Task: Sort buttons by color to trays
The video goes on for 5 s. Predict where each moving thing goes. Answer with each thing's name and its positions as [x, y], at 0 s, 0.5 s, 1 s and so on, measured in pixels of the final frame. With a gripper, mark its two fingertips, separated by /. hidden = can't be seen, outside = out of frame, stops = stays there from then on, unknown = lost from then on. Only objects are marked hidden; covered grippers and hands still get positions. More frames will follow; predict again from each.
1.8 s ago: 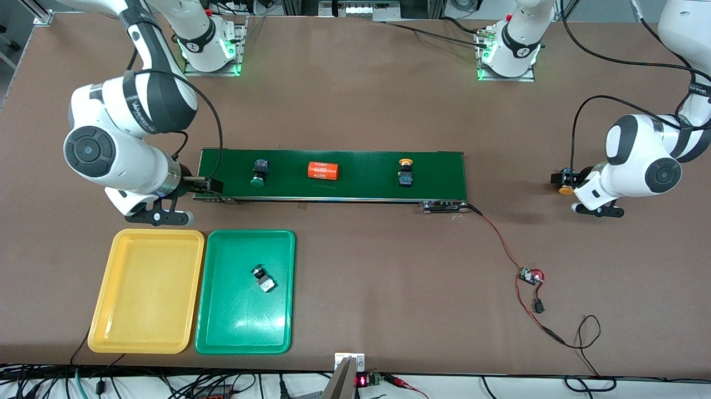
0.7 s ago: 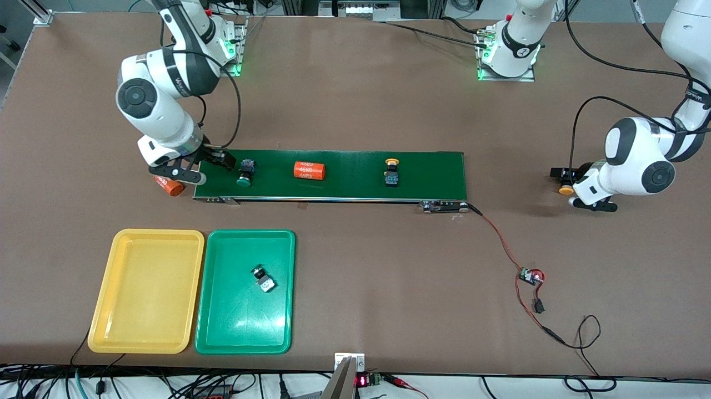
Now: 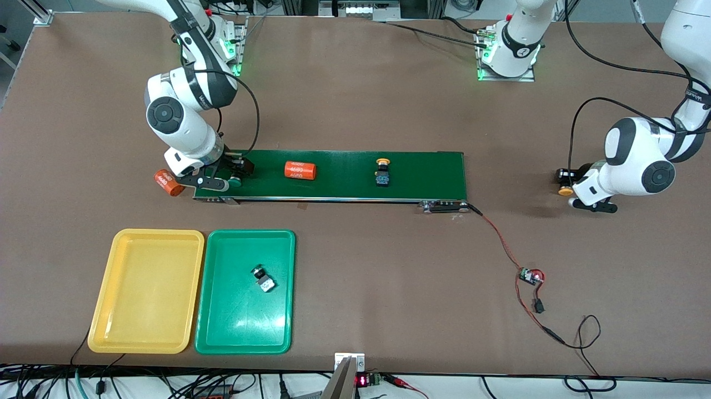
green push button: [235, 172] [232, 172] [205, 194] [176, 238] [181, 266] [213, 275] [238, 279] stops
orange cylinder: [300, 171] [294, 171] [287, 170] [280, 170] [273, 170] [266, 170] [259, 170] [252, 170] [245, 170] hidden hidden
yellow push button: [382, 172] [376, 172] [370, 172] [363, 172] [356, 172] [350, 172] [343, 172] [335, 171] [328, 171] [321, 171] [315, 171]
yellow push button: [565, 182] [552, 183] [526, 185] [471, 177] [445, 174] [436, 177] [430, 178] [423, 178] [415, 178] [408, 177] [402, 177]
robot's left gripper: [558, 175]/[570, 177] [548, 175]/[560, 178] [519, 178]/[531, 183] [457, 167]/[470, 170] [439, 165]/[451, 166] [430, 166]/[443, 168] [424, 174]/[452, 177] [465, 189]/[498, 187] [525, 198]/[561, 192] [589, 184]/[630, 177] [621, 172]/[666, 167]
robot's right gripper: [218, 169]/[247, 173] [226, 172]/[240, 174] [193, 196]/[207, 196] [158, 244]/[172, 243] [176, 270]/[189, 269] [202, 285]/[216, 284] [216, 281]/[239, 279] [194, 273]/[225, 272] [187, 233]/[219, 234] [222, 215]/[253, 219] [254, 201]/[283, 205]

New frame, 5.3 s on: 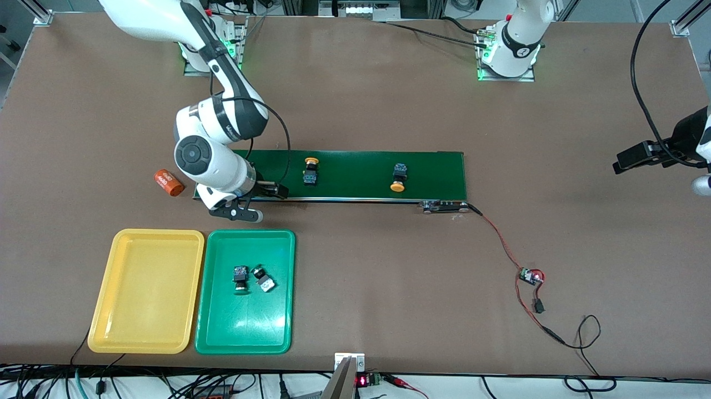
orange cylinder: hidden hidden [215, 168] [208, 168] [202, 168] [192, 163] [180, 156] hidden hidden hidden [173, 157]
yellow push button: [311, 171] [304, 171] [297, 171] [290, 171] [284, 171] [277, 171] [271, 171] [223, 218] [201, 242] [179, 264] [164, 279]
yellow push button: [398, 177] [392, 177] [385, 177] [379, 177] [372, 177] [366, 177] [359, 177] [352, 177] [346, 177] [339, 177] [332, 176]
robot's left gripper: [616, 169]/[660, 164] [616, 168]/[661, 164] [614, 165]/[659, 162] [620, 164]/[666, 159] [619, 163]/[666, 160] [627, 163]/[674, 160] [625, 163]/[672, 160] stops
robot's right gripper: [253, 192]/[282, 196] [247, 184]/[276, 188] [244, 165]/[272, 170] [259, 160]/[287, 165] [264, 165]/[292, 167] [260, 169]/[287, 170] [265, 175]/[277, 175] [219, 223]/[232, 222] [165, 263]/[180, 262] [142, 275]/[158, 273] [138, 275]/[167, 273]

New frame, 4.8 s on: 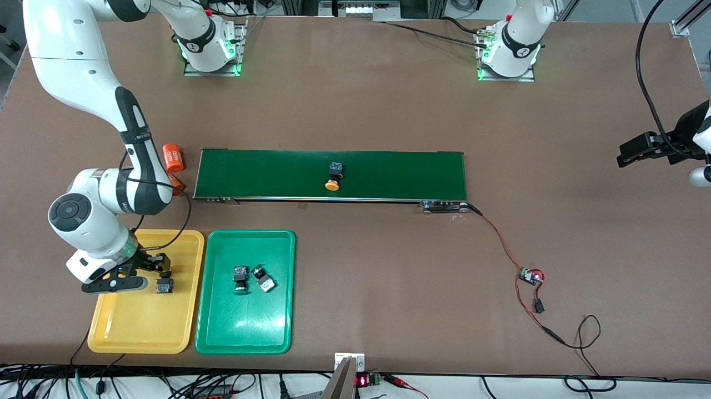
yellow push button: [334, 176] [328, 176] [321, 176] [315, 176] [308, 176] [302, 176] [296, 176] [289, 176] [283, 176] [278, 176] [273, 176]
robot's right gripper: [137, 275]/[163, 273] [156, 254]/[188, 254] [206, 194]/[236, 198] [239, 167]/[269, 171] [254, 160]/[283, 164] [250, 162]/[279, 166] [252, 168]/[282, 173] [253, 174]/[283, 179] stops

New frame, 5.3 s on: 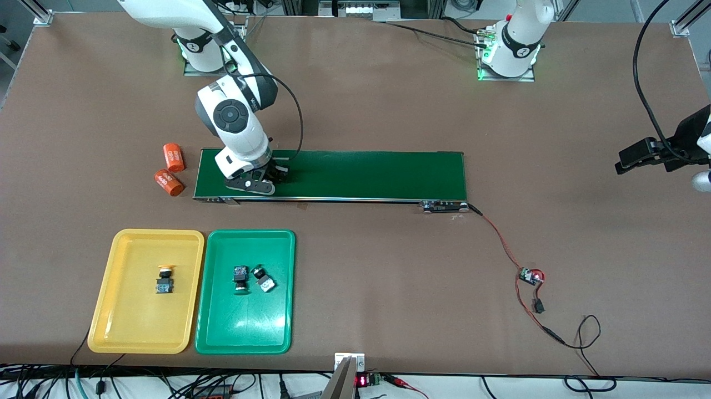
yellow push button: [270, 175] [218, 219] [166, 263] [167, 276] [178, 279] stops
robot's right gripper: [264, 179]/[278, 181] [207, 210]/[222, 212] [160, 266]/[174, 267] [165, 278]/[179, 279] [155, 277]/[181, 278] [137, 267]/[169, 270] [102, 228]/[139, 233] [77, 198]/[117, 203] [68, 172]/[109, 175] [58, 183]/[98, 189] [57, 147]/[98, 153]

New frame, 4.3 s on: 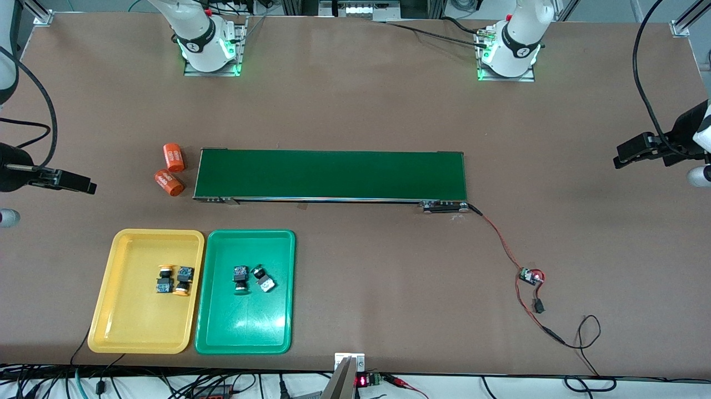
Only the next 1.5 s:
robot's right gripper: [54, 183]/[94, 189] [59, 163]/[100, 169] [60, 144]/[100, 151] [68, 149]/[107, 156]

